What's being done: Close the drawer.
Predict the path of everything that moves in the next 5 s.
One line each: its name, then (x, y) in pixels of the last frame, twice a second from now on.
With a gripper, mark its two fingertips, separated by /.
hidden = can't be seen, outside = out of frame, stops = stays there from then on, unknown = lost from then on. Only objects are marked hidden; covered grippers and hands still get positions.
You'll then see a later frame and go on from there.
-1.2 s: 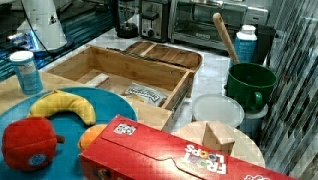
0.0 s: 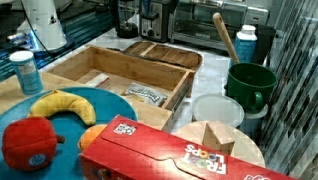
wooden drawer with black handle: (122, 86) (122, 86) (122, 86) (121, 86) (120, 88) (117, 90) (110, 95) (97, 106) (80, 119) (73, 125) (73, 125)
black robot gripper: (170, 12)/(173, 12) (166, 23)/(169, 23) (161, 33)/(165, 34) (156, 43)/(159, 44) (150, 54)/(154, 54) (145, 63)/(148, 64) (142, 68)/(145, 69) (133, 78)/(137, 79) (120, 91)/(124, 92) (114, 96)/(119, 98) (114, 96)/(119, 98)

